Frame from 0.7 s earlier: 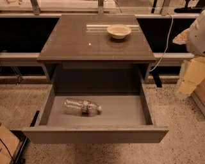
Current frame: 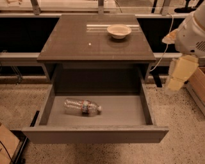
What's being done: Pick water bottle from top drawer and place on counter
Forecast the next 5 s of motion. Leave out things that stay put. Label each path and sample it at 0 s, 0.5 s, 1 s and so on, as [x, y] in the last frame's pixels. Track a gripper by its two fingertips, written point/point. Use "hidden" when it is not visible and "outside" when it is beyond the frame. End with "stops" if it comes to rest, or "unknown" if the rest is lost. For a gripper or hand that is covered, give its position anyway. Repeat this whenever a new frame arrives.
robot gripper with yellow fingers: [170, 92]/[163, 40] [155, 95]/[152, 47] [140, 98]/[140, 53] [123, 101]/[127, 60] [105, 106]/[111, 69] [99, 109]/[106, 73] [86, 113]/[93, 78] [73, 116]/[80, 84] [67, 114]/[75, 86] [67, 115]/[75, 90] [68, 115]/[74, 95]

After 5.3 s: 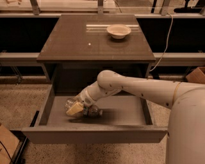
clear plastic water bottle: [83, 109] [85, 108] [92, 103] [103, 81] [109, 55] [110, 46] [108, 49] [103, 48] [98, 47] [96, 45] [94, 43]
robot gripper with yellow fingers: [68, 114]/[73, 99] [70, 112]/[76, 97] [77, 106]/[82, 92] [87, 84]/[91, 70] [93, 60]/[97, 45] [93, 50]/[97, 34] [92, 51]/[97, 36] [88, 49]/[93, 36] [84, 48]/[89, 35] [81, 50]/[88, 32] [78, 52]/[87, 28]

